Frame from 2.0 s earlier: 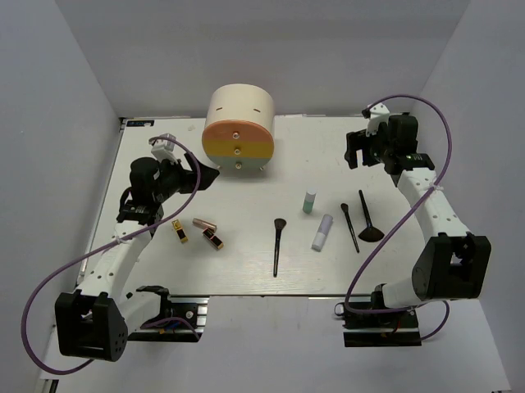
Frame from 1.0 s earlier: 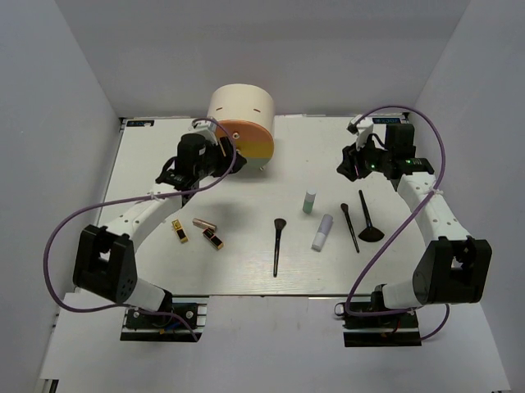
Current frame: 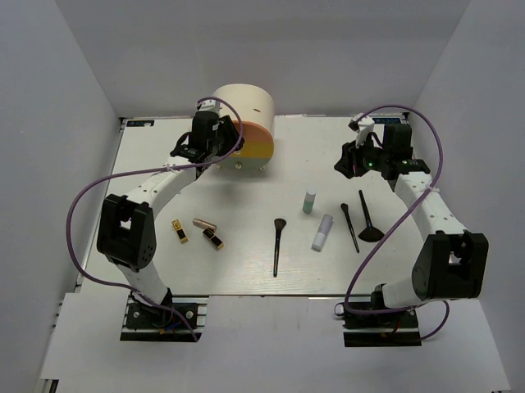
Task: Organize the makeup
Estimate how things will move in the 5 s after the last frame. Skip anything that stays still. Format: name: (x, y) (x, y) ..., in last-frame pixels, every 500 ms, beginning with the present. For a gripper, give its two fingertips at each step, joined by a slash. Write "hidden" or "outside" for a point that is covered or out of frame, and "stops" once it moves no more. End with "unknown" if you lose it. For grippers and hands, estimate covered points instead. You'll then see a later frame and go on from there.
orange arched drawer: (238, 132) (238, 132) (238, 132) (238, 132) (238, 132) (238, 132) (236, 137) (235, 143) stops
robot's left gripper: (231, 143)/(242, 139) (231, 140)/(240, 137) (229, 131)/(238, 128) (228, 134)/(238, 131) (228, 136)/(239, 133) (232, 135)/(238, 133) (231, 145)/(237, 143) (226, 155)/(240, 150) (223, 158)/(240, 153) (202, 170)/(220, 163) (199, 178)/(217, 171)
robot's right gripper: (335, 166)/(344, 160) (335, 167)/(344, 161) (335, 167)/(344, 161) (335, 168)/(344, 162) (335, 168)/(344, 162) (335, 168)/(345, 162) (335, 168)/(345, 162) (325, 178)/(339, 164) (319, 204)/(324, 185) (313, 208)/(317, 189) (307, 205)/(310, 189)

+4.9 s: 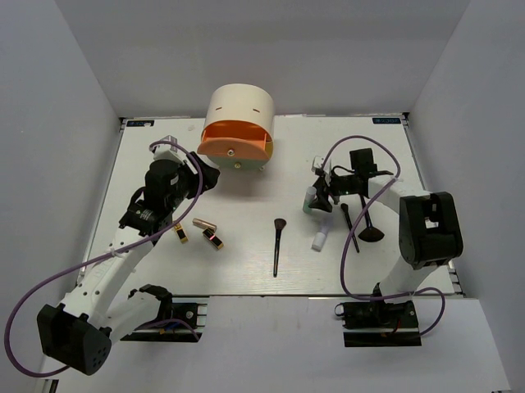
green tube with white cap: (309, 200) (309, 198) (298, 162) (279, 125) (261, 109) (249, 106) (246, 106) (244, 106) (250, 115) (240, 110) (246, 109)
robot's left gripper: (200, 178)/(217, 171) (199, 178)/(217, 170) (199, 182)/(217, 174) (198, 182)/(215, 174) (199, 178)/(217, 171) (199, 176)/(216, 169) (202, 173)/(219, 166) (201, 175)/(218, 168) (201, 175)/(217, 169) (204, 161)/(225, 159) (212, 137)/(236, 155)
robot's right gripper: (308, 205)/(311, 188) (306, 201)/(307, 193) (300, 167)/(302, 158) (276, 129)/(277, 118) (257, 111)/(259, 101) (243, 107)/(245, 99) (237, 106)/(239, 98) (239, 109)/(240, 100) (246, 120)/(247, 111) (236, 112)/(237, 103) (244, 112)/(242, 104)

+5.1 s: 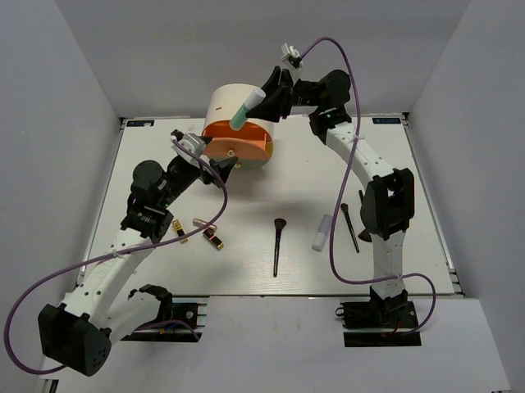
green tube with white cap: (247, 109) (248, 125) (244, 134) (243, 133) (242, 124) (237, 107) (239, 111) (237, 118) (236, 118) (235, 119) (237, 129)
robot's left gripper: (213, 137)/(236, 156) (219, 134)/(241, 154) (226, 128)/(247, 148) (241, 137)/(248, 145) (243, 130)/(249, 138) (233, 115)/(239, 123) (230, 117)/(234, 126) (228, 122)/(232, 131) (227, 122)/(231, 131) stops
robot's right gripper: (244, 113)/(243, 104) (246, 129)/(242, 121) (241, 140)/(237, 132) (240, 139)/(236, 131) (244, 147)/(233, 126) (271, 151)/(265, 133) (297, 153)/(293, 138) (300, 155)/(296, 142) stops

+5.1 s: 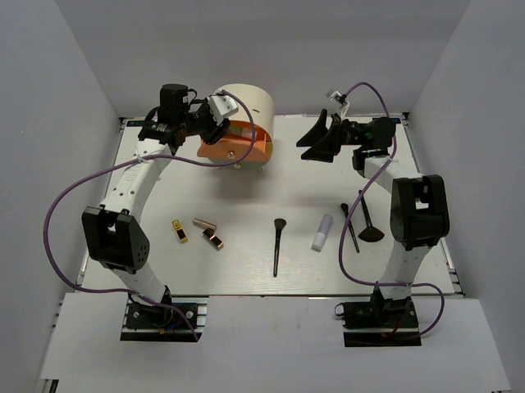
lavender tube with white cap: (322, 233) (322, 233) (322, 233) (322, 233) (322, 233) (322, 233) (322, 233) (322, 233) (322, 233) (320, 223) (310, 188)
robot's left gripper: (224, 119)/(230, 131) (214, 103)/(226, 117) (201, 134)/(218, 140) (196, 146)/(216, 150) (188, 160)/(211, 163) (189, 173)/(212, 176) (190, 175)/(213, 178) (189, 176)/(212, 180) stops
robot's right gripper: (300, 155)/(296, 143) (302, 158)/(297, 146) (303, 138)/(298, 133) (309, 52)/(316, 17) (297, 128)/(301, 102) (323, 199)/(313, 181) (326, 235)/(314, 222) (325, 233)/(313, 220) (329, 242)/(318, 232) (326, 240)/(319, 233) (302, 194)/(302, 186)

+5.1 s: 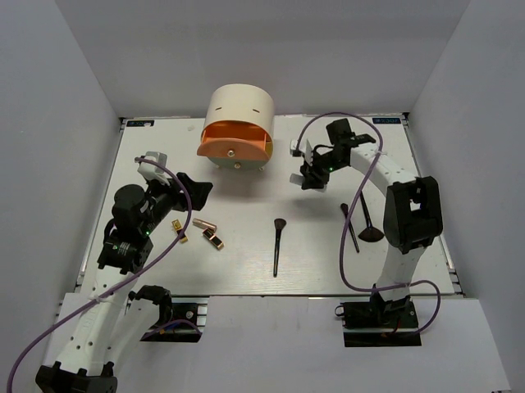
orange arched drawer: (235, 143) (235, 143) (235, 143) (235, 143) (235, 143) (234, 144) (234, 145) (234, 146) (234, 144) (237, 134) (238, 130)
lavender tube with white cap: (308, 183) (294, 131) (274, 89) (254, 114) (242, 129) (237, 134) (235, 138) (235, 140) hidden hidden hidden
robot's left gripper: (187, 179)/(210, 183) (188, 178)/(211, 181) (187, 178)/(210, 181) (187, 178)/(210, 181) (186, 179)/(209, 183) (187, 178)/(210, 181) (192, 173)/(214, 176) (208, 169)/(226, 169) (224, 161)/(240, 160) (228, 143)/(245, 142) (232, 136)/(248, 134)
robot's right gripper: (301, 187)/(302, 180) (292, 121)/(297, 113) (261, 96)/(265, 88) (248, 115)/(252, 106) (233, 133)/(236, 124) (232, 137)/(236, 124) (235, 118)/(235, 118) (287, 119)/(293, 115) (311, 153)/(317, 151) (312, 157)/(317, 155) (313, 158)/(318, 156)

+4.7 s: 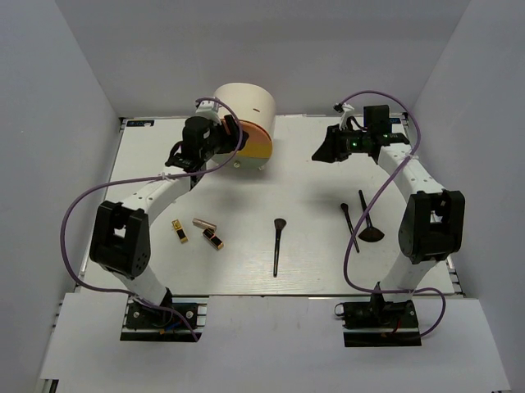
robot's left gripper: (230, 136)/(247, 134) (232, 134)/(249, 132) (223, 143)/(242, 141) (228, 155)/(242, 152) (228, 150)/(240, 147) (233, 148)/(239, 147) (229, 164)/(234, 163) (224, 167)/(239, 164) (204, 161)/(224, 157) (189, 193)/(208, 186) (185, 205)/(204, 197)
robot's right gripper: (312, 157)/(317, 156) (313, 159)/(318, 157) (314, 161)/(319, 159) (314, 163)/(319, 161) (316, 162)/(321, 160) (317, 162)/(322, 160) (316, 165)/(322, 162) (309, 180)/(314, 170) (294, 225)/(286, 211) (283, 247)/(270, 237) (278, 249)/(274, 247)

